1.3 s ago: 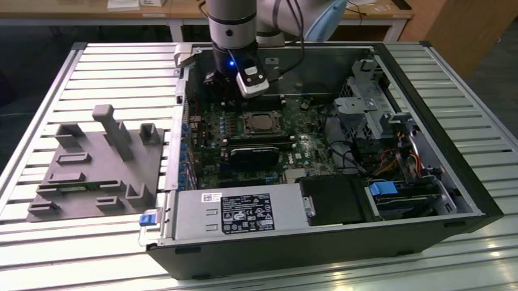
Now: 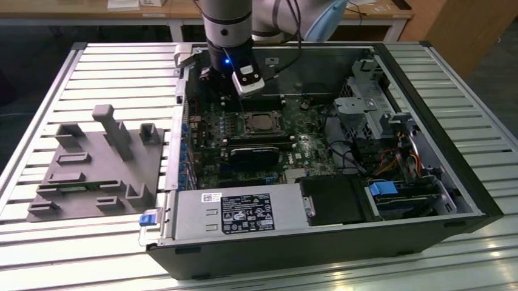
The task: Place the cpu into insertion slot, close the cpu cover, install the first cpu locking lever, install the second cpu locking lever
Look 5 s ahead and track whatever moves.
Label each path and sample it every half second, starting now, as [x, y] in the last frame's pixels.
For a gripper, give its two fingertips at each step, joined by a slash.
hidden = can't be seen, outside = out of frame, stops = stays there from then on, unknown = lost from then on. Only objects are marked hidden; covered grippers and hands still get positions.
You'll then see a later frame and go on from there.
metal cpu locking lever: [240, 102] [242, 102] [244, 101] [246, 101] [248, 101] [252, 103] [256, 105] stops
gripper: [237, 105]/[237, 105] [235, 101]/[235, 101] [234, 98]/[234, 98] [238, 97]/[238, 97] [247, 97]/[247, 97] [256, 97]/[256, 97] [261, 97]/[261, 97] [261, 97]/[261, 97] [264, 97]/[264, 97] stops

